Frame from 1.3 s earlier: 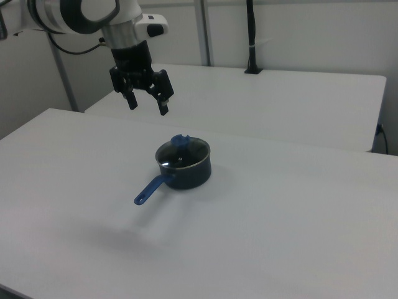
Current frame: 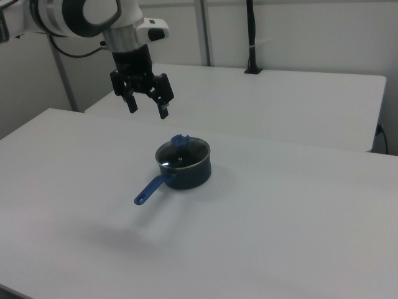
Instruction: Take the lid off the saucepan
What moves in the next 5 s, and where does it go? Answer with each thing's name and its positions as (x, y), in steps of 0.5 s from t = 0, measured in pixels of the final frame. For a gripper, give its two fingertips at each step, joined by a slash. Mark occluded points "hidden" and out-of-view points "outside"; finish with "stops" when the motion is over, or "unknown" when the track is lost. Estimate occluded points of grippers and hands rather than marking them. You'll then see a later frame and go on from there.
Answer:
glass lid with blue knob: (183, 152) (183, 152) (183, 152) (183, 152) (183, 153) (187, 158) (194, 169) (202, 180) (195, 229) (188, 236) (187, 235)
gripper: (164, 117)/(136, 111) (181, 119)/(154, 115) (192, 129)/(170, 123) (189, 143)/(169, 136) (191, 144)/(171, 138) (189, 148)/(176, 144) (189, 141)/(176, 137) (210, 168)/(191, 166) (207, 226)/(186, 225) (199, 230)/(173, 228) (205, 187)/(175, 183)

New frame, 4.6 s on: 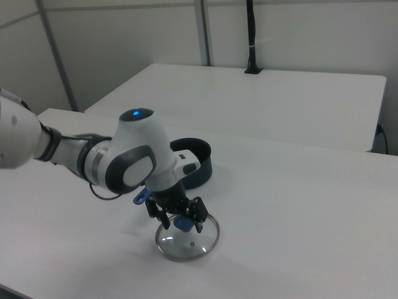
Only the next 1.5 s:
gripper: (200, 230)/(170, 228) (202, 166)/(173, 162) (150, 128)/(129, 119) (151, 129)/(125, 123)

